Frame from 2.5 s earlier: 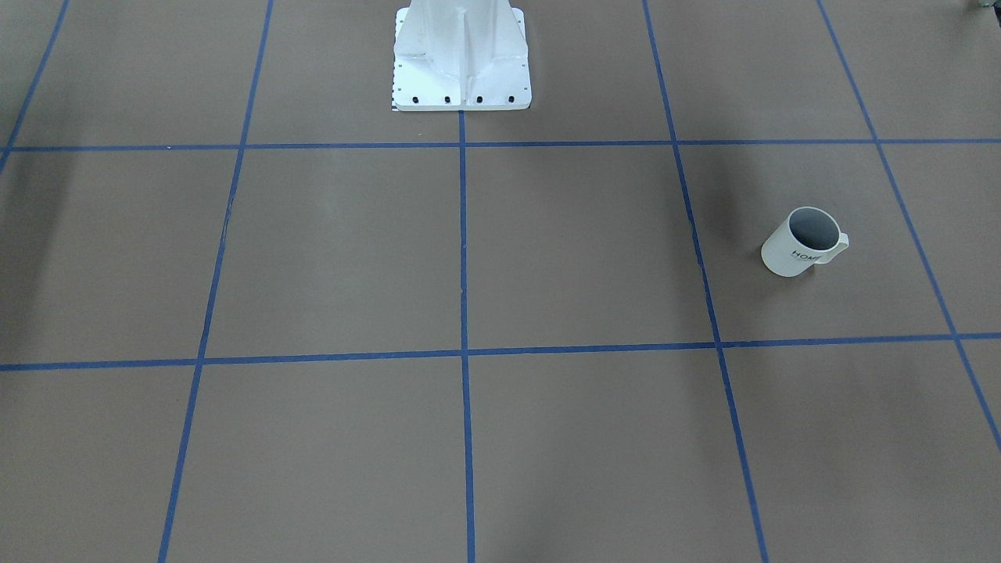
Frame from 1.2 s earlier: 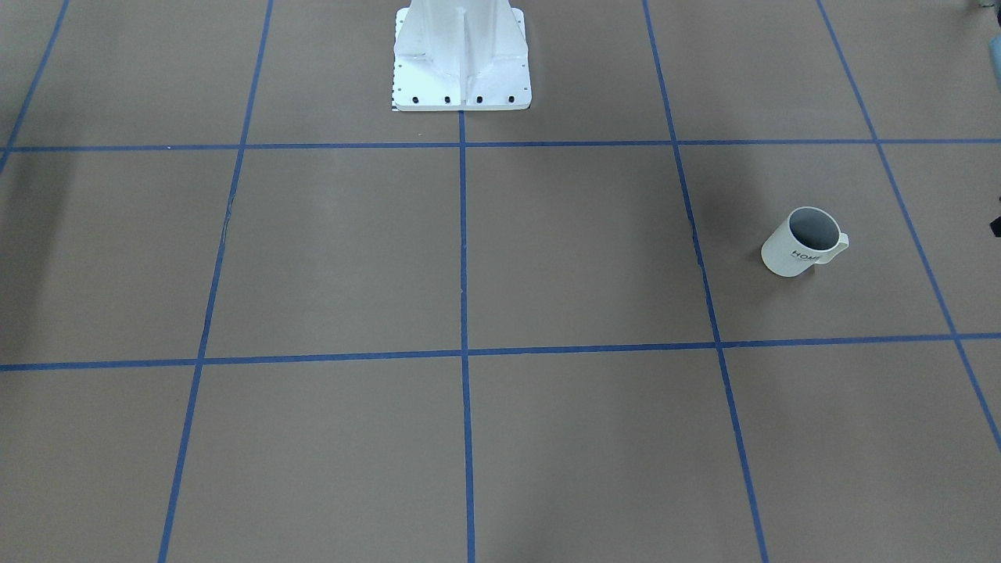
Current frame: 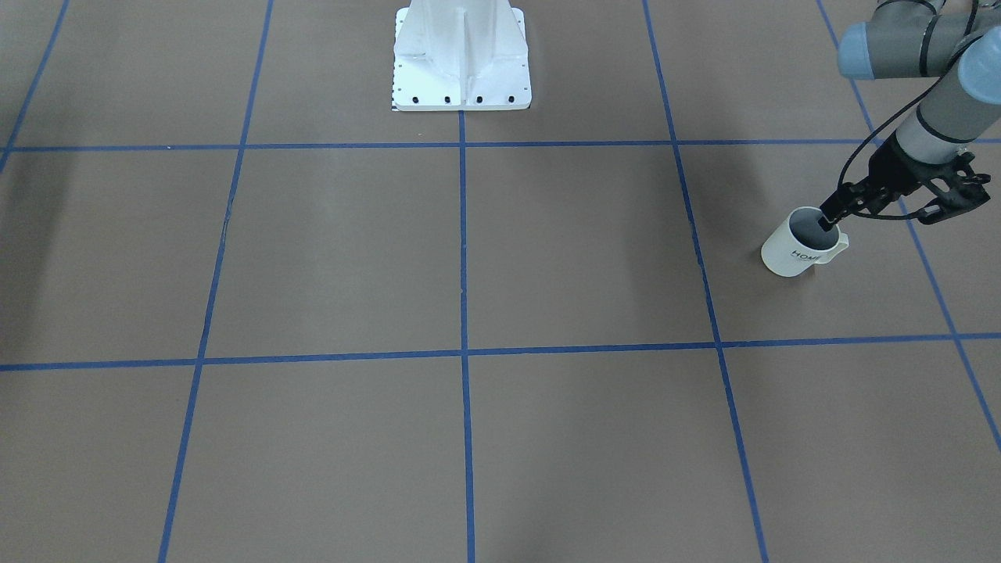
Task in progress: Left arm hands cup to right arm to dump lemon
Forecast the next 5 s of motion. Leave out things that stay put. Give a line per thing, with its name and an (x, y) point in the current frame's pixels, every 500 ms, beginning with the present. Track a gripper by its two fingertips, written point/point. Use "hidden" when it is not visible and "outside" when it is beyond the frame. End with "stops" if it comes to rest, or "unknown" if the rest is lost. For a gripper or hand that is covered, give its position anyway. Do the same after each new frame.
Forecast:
white mug: (802, 242) (800, 237) (797, 231) (785, 226) (772, 221) (706, 248) (630, 281) (556, 313) (513, 334) (473, 310) (438, 284)
green lemon slice: hidden hidden hidden hidden hidden hidden hidden (543, 322) (504, 343) (464, 320) (430, 294)
robot's left gripper: (868, 212)/(824, 226) (853, 215)/(810, 228) (826, 221)/(820, 223) (829, 203)/(827, 203) (805, 202)/(803, 203) (742, 206)/(740, 207) (657, 241)/(654, 243) (583, 289)/(581, 291) (543, 311)/(541, 312) (506, 298)/(503, 300) (466, 266)/(463, 267)
robot's right gripper: outside outside outside outside outside outside (128, 297)/(48, 340) (243, 252)/(177, 308) (346, 214)/(293, 269) (375, 200)/(325, 252) (395, 192)/(348, 245)

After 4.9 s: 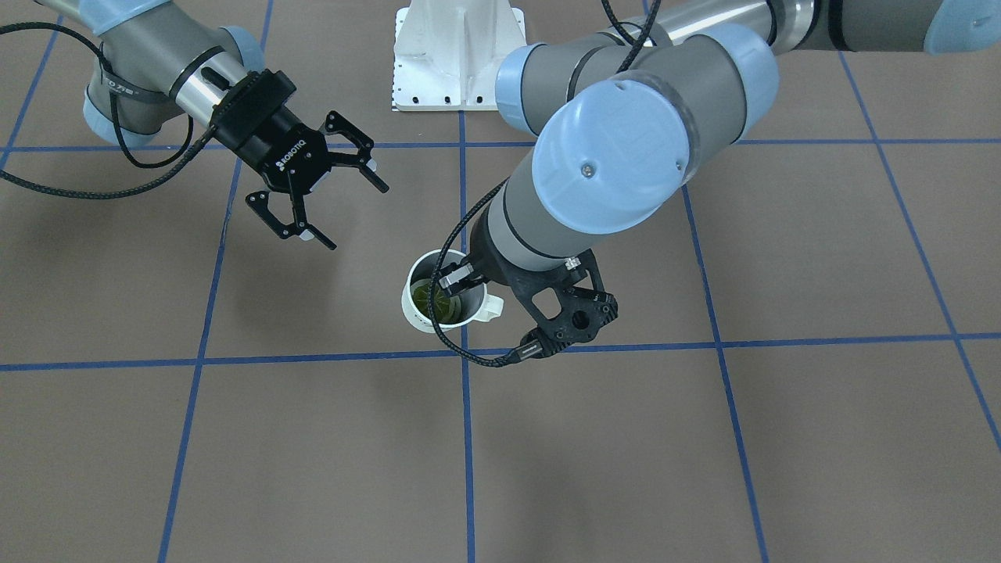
white mug: (444, 291) (424, 266) (403, 240) (388, 225) (381, 218) (377, 213) (374, 210) (374, 214) (344, 222) (238, 239) (60, 261)
green lemon slice: (436, 302) (416, 276) (395, 251) (381, 236) (374, 229) (370, 224) (366, 221) (365, 223) (336, 230) (229, 244) (48, 261)
robot's left gripper: (475, 275)/(472, 276) (445, 243)/(443, 244) (431, 226)/(428, 227) (419, 213)/(416, 213) (409, 205)/(407, 206) (405, 199)/(402, 200) (405, 198)/(402, 199) (423, 190)/(386, 199) (444, 178)/(370, 195) (460, 187)/(386, 207) (478, 187)/(404, 207)
robot's right gripper: (387, 194)/(339, 247) (403, 191)/(356, 244) (400, 197)/(352, 249) (398, 201)/(350, 253) (400, 199)/(352, 252) (400, 199)/(352, 252) (400, 203)/(357, 250) (399, 203)/(355, 251) (388, 208)/(343, 255) (274, 242)/(215, 284) (94, 263)/(21, 291)

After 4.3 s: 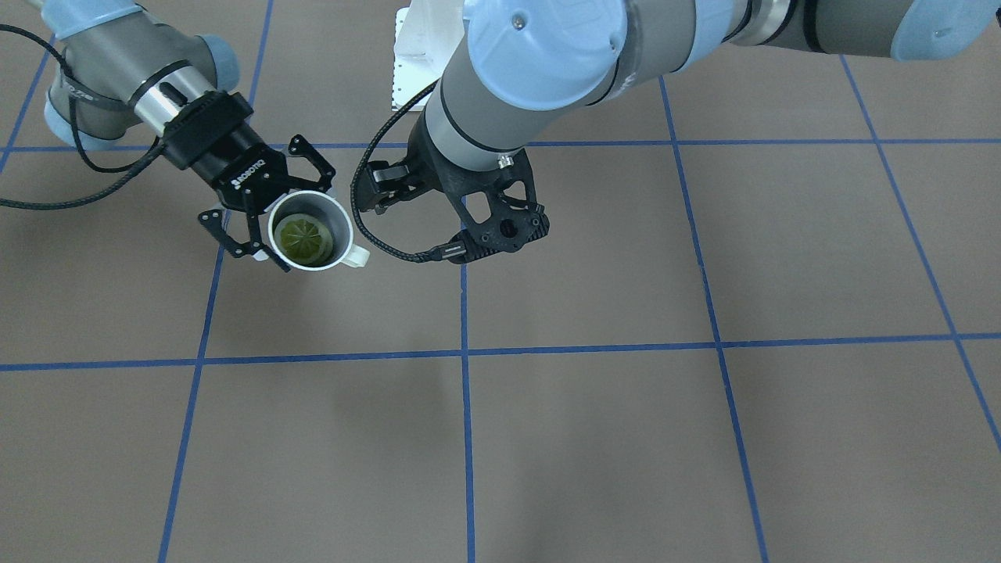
white mug: (310, 230) (131, 252) (13, 267) hidden hidden hidden hidden hidden hidden hidden hidden
green lemon slice: (302, 238) (120, 255) (0, 266) hidden hidden hidden hidden hidden hidden hidden hidden
robot's left gripper: (454, 184)/(380, 203) (469, 185)/(395, 205) (499, 197)/(425, 219) (613, 230)/(544, 244) (719, 260)/(652, 268) (736, 264)/(668, 271) (733, 263)/(665, 269) stops
robot's right gripper: (338, 225)/(287, 271) (168, 260)/(100, 294) outside outside outside outside outside outside outside outside outside

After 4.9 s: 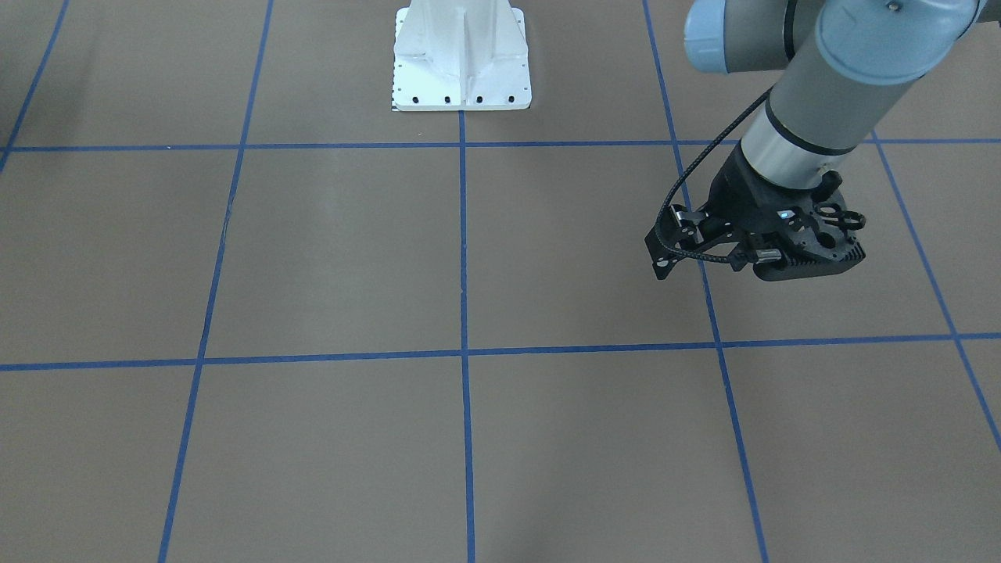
robot's left gripper: (729, 266)/(660, 272) (728, 267)/(658, 273) (728, 270)/(658, 276) (724, 271)/(654, 277) (723, 273)/(651, 278) (715, 273)/(644, 279) (709, 273)/(636, 278) (704, 271)/(631, 277) (703, 272)/(629, 278) stops

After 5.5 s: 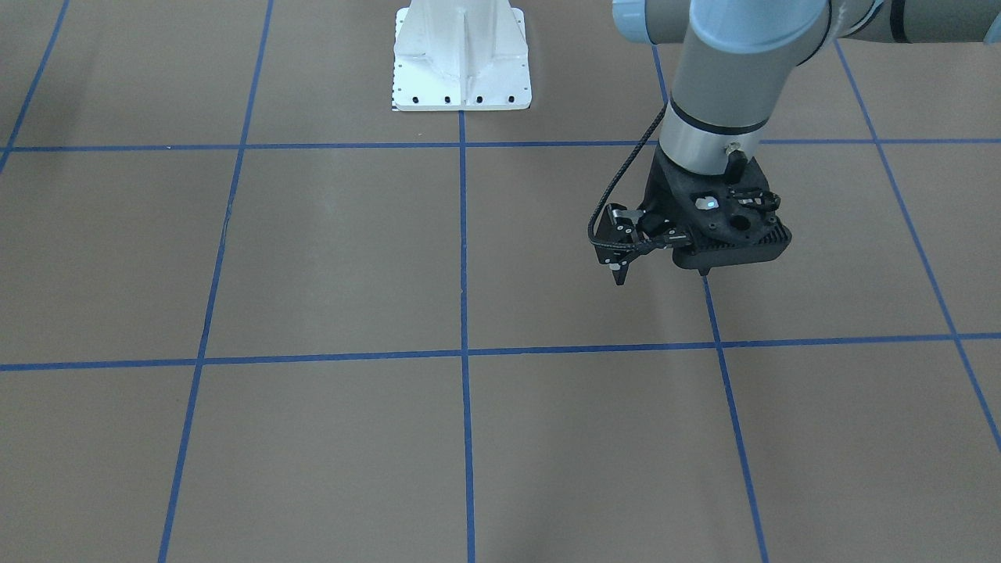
robot's left gripper: (697, 271)/(621, 278) (696, 271)/(619, 278) (694, 271)/(618, 279) (694, 272)/(618, 279) (695, 272)/(619, 280) (697, 273)/(622, 281) (697, 274)/(622, 282) (696, 273)/(622, 282) (695, 273)/(620, 281) (688, 271)/(615, 279) (679, 281)/(608, 291)

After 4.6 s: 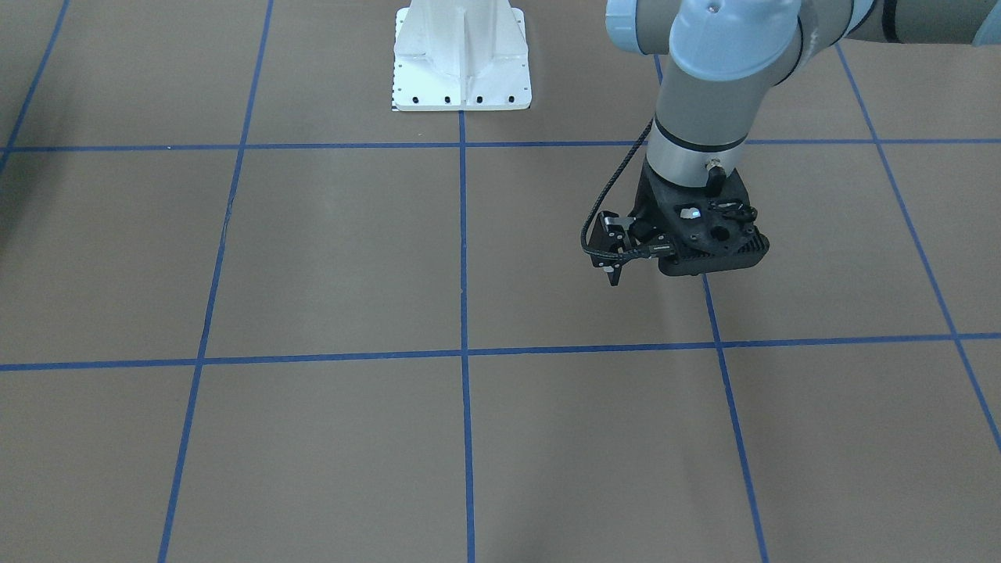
white mug: hidden hidden (2, 444) (127, 396) (288, 335) (346, 299) (384, 268) (422, 237) (430, 230) stops
robot's left gripper: (688, 271)/(615, 279) (677, 288)/(607, 297) (687, 312)/(618, 321) (687, 308)/(622, 323) (660, 274)/(593, 296) (622, 254)/(554, 274) (550, 228)/(478, 242) (526, 218)/(455, 229) (506, 217)/(443, 224) (487, 220)/(447, 224) (478, 223)/(453, 225)
robot's right gripper: outside outside outside (186, 403)/(105, 422) (339, 335)/(267, 349) (409, 284)/(343, 299) (452, 248)/(390, 264) (458, 241)/(397, 257) stops

